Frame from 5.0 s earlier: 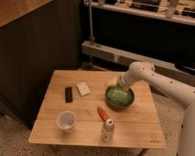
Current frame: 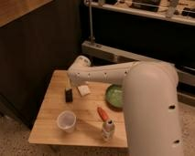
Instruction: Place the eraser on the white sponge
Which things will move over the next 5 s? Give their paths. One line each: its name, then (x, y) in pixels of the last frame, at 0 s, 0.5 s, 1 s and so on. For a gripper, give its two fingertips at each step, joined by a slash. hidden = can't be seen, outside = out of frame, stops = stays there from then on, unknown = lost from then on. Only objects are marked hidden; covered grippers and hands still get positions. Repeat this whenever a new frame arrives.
robot's right gripper: (84, 83)/(66, 89) (81, 85)/(63, 90) (78, 86)/(62, 91) (72, 88)/(65, 91) (71, 89)/(69, 90) (73, 89)/(66, 91) (75, 88)/(58, 95) (75, 89)/(57, 95) (75, 89)/(58, 95) (75, 90)/(58, 96) (75, 92)/(58, 97)

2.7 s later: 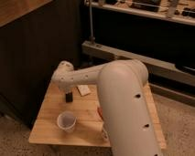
robot's right gripper: (72, 89)/(61, 93) (75, 89)/(57, 95) (75, 89)/(57, 95) (75, 90)/(58, 96) (76, 91)/(58, 96) (75, 92)/(58, 98) (73, 92)/(60, 97) (73, 92)/(60, 96) (72, 92)/(60, 96) (72, 92)/(60, 96) (75, 91)/(58, 97)

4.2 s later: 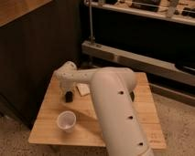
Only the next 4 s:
black eraser: (69, 94) (69, 94) (69, 94) (69, 94) (70, 94) (70, 94) (72, 95) (77, 92) (90, 86)
robot's right gripper: (72, 92)/(60, 96) (73, 92)/(60, 96) (73, 91)/(58, 97) (69, 94)/(64, 95) (66, 94)/(65, 94) (66, 93)/(65, 94) (69, 93)/(68, 93) (74, 91)/(73, 91) (88, 84)/(87, 85)

